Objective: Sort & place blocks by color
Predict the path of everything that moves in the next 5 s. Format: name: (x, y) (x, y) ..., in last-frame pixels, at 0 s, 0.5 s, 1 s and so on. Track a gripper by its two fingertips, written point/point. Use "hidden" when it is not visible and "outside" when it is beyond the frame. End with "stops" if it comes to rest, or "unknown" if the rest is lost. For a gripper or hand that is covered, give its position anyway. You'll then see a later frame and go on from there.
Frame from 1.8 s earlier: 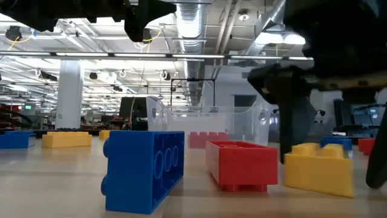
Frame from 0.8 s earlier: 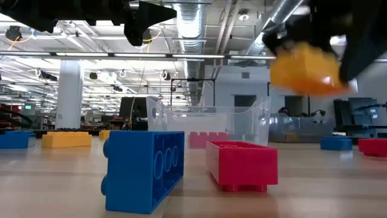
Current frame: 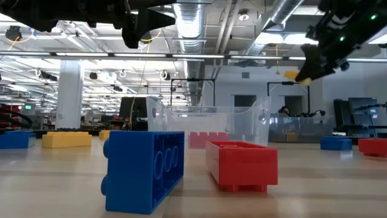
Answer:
yellow toy brick: (298, 78) (301, 102) (316, 136) stops
blue toy brick: (336, 144) (336, 144) (336, 144) (336, 144) (336, 144) (336, 144) (329, 143) (328, 143) (304, 124) (274, 99) (244, 75)
robot's left gripper: (175, 19)/outside (176, 21)/(177, 4) (176, 24)/(177, 7) (175, 26)/(177, 8) (175, 26)/(177, 8) (175, 26)/(177, 8) (175, 27)/(177, 10) stops
robot's right gripper: (296, 81)/(302, 82) (298, 105)/(307, 106) (294, 115)/(305, 115) (282, 86)/(287, 96) (304, 85)/(298, 96) (343, 130)/(340, 135) (314, 112)/(313, 121) (329, 118)/(316, 118) (347, 149)/(327, 143) (329, 133)/(321, 131) (242, 74)/(241, 76)

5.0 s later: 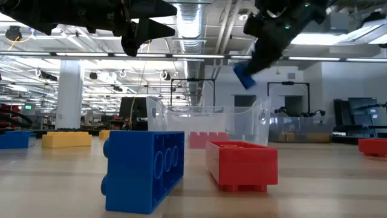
blue toy brick: (244, 75) (222, 85) (208, 97) hidden hidden hidden hidden hidden hidden hidden hidden
robot's left gripper: (175, 30)/(177, 12) (175, 26)/(177, 8) (175, 29)/(177, 11) (175, 29)/(177, 11) (175, 29)/(177, 11) (175, 34)/(177, 16) (173, 46)/(177, 31) (143, 52)/(141, 39) outside outside outside
robot's right gripper: (242, 74)/(241, 76) (219, 82)/(221, 85) (205, 95)/(209, 98) (217, 83)/(222, 89) (232, 48)/(231, 57) (258, 15)/(251, 28) (256, 18)/(250, 29) stops

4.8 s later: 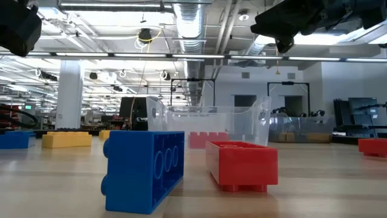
red toy brick: hidden hidden hidden hidden hidden hidden hidden hidden (112, 28) (196, 30) (208, 80)
robot's left gripper: outside outside outside outside outside outside outside outside (133, 20)/(132, 12) (204, 42)/(206, 35) (211, 93)/(215, 89)
robot's right gripper: (256, 20)/(252, 30) (256, 20)/(252, 30) (256, 21)/(252, 30) (255, 22)/(251, 31) (258, 21)/(253, 30) (256, 22)/(252, 31) (256, 23)/(252, 32) (256, 23)/(252, 32) (256, 24)/(252, 33) (259, 34)/(255, 42) (256, 38)/(253, 45)

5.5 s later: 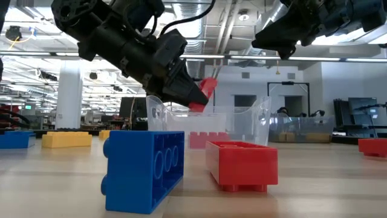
red toy brick: (203, 95) (213, 137) stops
yellow toy brick: (112, 135) (112, 135) (112, 135) (112, 135) (112, 135) (112, 135) (112, 135) (112, 135) (113, 134) (117, 130) (121, 127)
robot's left gripper: (202, 106)/(207, 102) (203, 106)/(208, 101) (208, 88)/(212, 82) (187, 26)/(187, 26) (140, 48)/(140, 48) (129, 62)/(134, 59) (104, 92)/(111, 94) (109, 103)/(118, 104) (106, 125)/(118, 127) (105, 134)/(115, 138) (119, 127)/(122, 128)
robot's right gripper: (256, 38)/(253, 45) (257, 39)/(253, 46) (258, 42)/(254, 49) (259, 46)/(256, 52) (259, 45)/(255, 51) (259, 36)/(256, 44) (259, 28)/(255, 35) (259, 29)/(255, 36) (259, 28)/(255, 35) (259, 28)/(256, 35) (262, 25)/(258, 33)

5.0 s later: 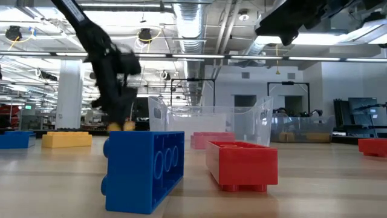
yellow toy brick: (121, 127) (150, 58) (158, 21) (187, 19) (224, 21) (225, 25) (225, 31) (243, 47) (271, 71) (283, 101) (288, 126)
robot's left gripper: (119, 127)/(122, 128) (155, 56)/(157, 51) (158, 26)/(158, 19) (186, 33)/(186, 25) (230, 27)/(231, 18) (228, 29)/(230, 21) (226, 33)/(230, 22) (201, 45)/(209, 30) (175, 34)/(183, 23) stops
robot's right gripper: (262, 25)/(258, 33) (261, 6)/(256, 16) (223, 16)/(221, 27) (216, 1)/(214, 27) (217, 2)/(215, 30) (218, 8)/(216, 29) (218, 13)/(217, 24) (232, 29)/(233, 36) (265, 69)/(270, 69) (274, 96)/(280, 98) (280, 102)/(291, 106)

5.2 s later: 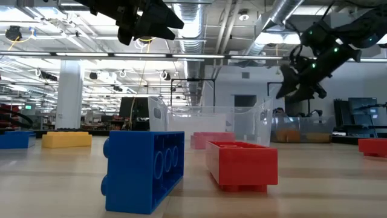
robot's left gripper: (175, 35)/(182, 26) (186, 5)/outside outside outside outside stops
robot's right gripper: (275, 96)/(285, 101) (261, 17)/(260, 33) (317, 22)/(294, 42) outside/(382, 92) outside outside outside outside outside/(338, 130) outside/(351, 125) outside/(353, 134)

